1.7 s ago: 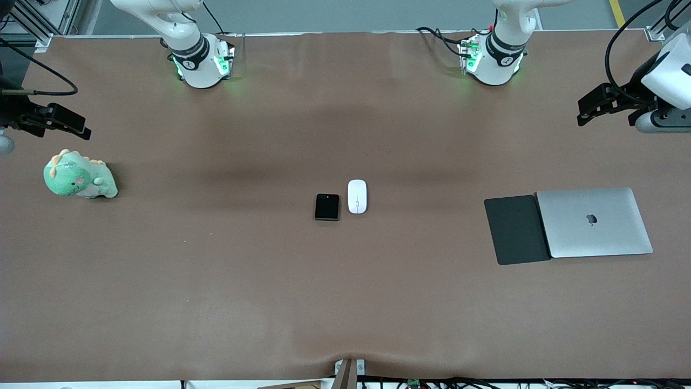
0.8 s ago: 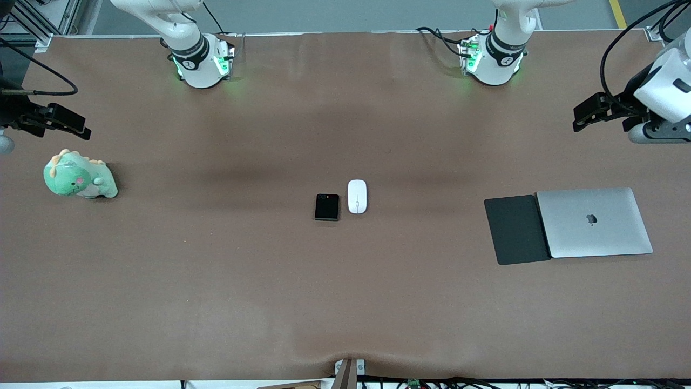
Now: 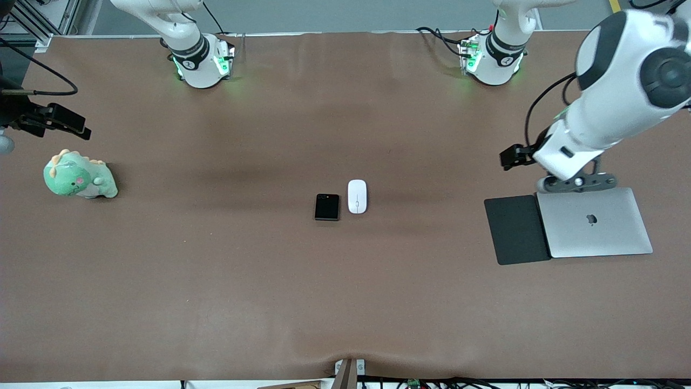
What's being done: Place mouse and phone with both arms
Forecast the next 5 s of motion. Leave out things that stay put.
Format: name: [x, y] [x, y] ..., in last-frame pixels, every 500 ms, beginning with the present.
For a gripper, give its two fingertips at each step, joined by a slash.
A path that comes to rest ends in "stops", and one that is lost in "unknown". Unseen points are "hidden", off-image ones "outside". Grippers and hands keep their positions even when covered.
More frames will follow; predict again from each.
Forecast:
robot's left gripper: [504, 168]/[543, 165] [444, 186]/[479, 184] [400, 197]/[432, 194] [364, 198]/[393, 193] [348, 200]/[374, 196] [344, 200]/[368, 197] [345, 200]/[365, 197] [345, 199]/[365, 197] [346, 199]/[364, 197] [348, 203]/[366, 201] [373, 216]/[392, 212]
robot's right gripper: [46, 133]/[88, 136] [46, 133]/[89, 136] [48, 134]/[90, 136] [49, 135]/[91, 137] [61, 142]/[102, 143] [107, 166]/[146, 163] [169, 198]/[204, 192] [186, 219]/[219, 213] [213, 231]/[244, 228] [237, 230]/[267, 233] [264, 227]/[292, 231]

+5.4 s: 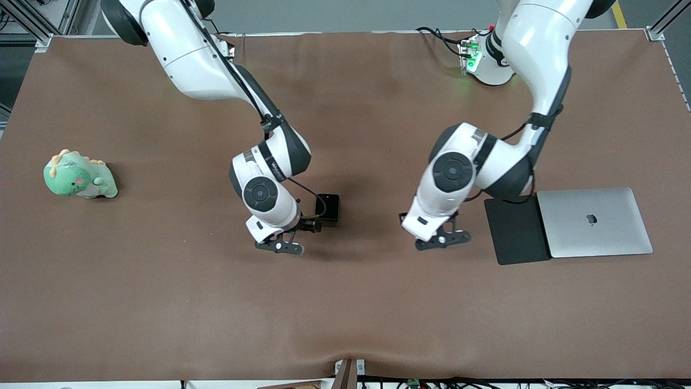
small black phone: [327, 206] [327, 206] [327, 206] [327, 206] [327, 206] [327, 206] [296, 212] [237, 213] [177, 207] [146, 206] [129, 209]
robot's left gripper: [411, 227]/[432, 223] [455, 232]/[475, 230] [491, 234]/[511, 232] [515, 236]/[535, 235] [519, 234]/[538, 234] [516, 233]/[534, 233] [514, 233]/[532, 233] [512, 234]/[531, 233] [510, 234]/[531, 233] [508, 238]/[538, 238] [535, 240]/[570, 239]
robot's right gripper: [284, 225]/[313, 229] [304, 221]/[332, 222] [312, 216]/[340, 217] [311, 216]/[339, 217] [311, 215]/[338, 217] [314, 215]/[336, 216] [291, 223]/[314, 225] [221, 225]/[247, 228] [158, 215]/[184, 216] [128, 221]/[152, 220] [115, 222]/[138, 220]

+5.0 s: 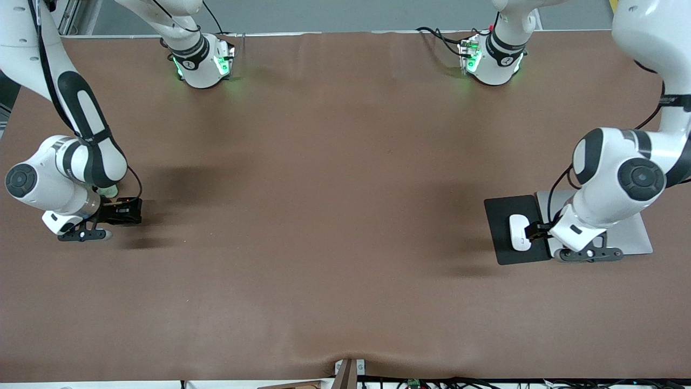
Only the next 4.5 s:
robot's left gripper: [532, 240]/[567, 239] [561, 215]/[603, 212] [580, 175]/[627, 172] [587, 147]/[637, 145] [587, 135]/[637, 133] [586, 135]/[635, 133] [584, 134]/[633, 132] [583, 134]/[632, 132] [582, 135]/[630, 133] [576, 135]/[623, 135]
robot's right gripper: [115, 222]/[138, 220] [117, 217]/[139, 216] [117, 222]/[144, 220] [120, 224]/[151, 221] [84, 199]/[122, 196] [49, 158]/[90, 157] [35, 140]/[77, 142] stops

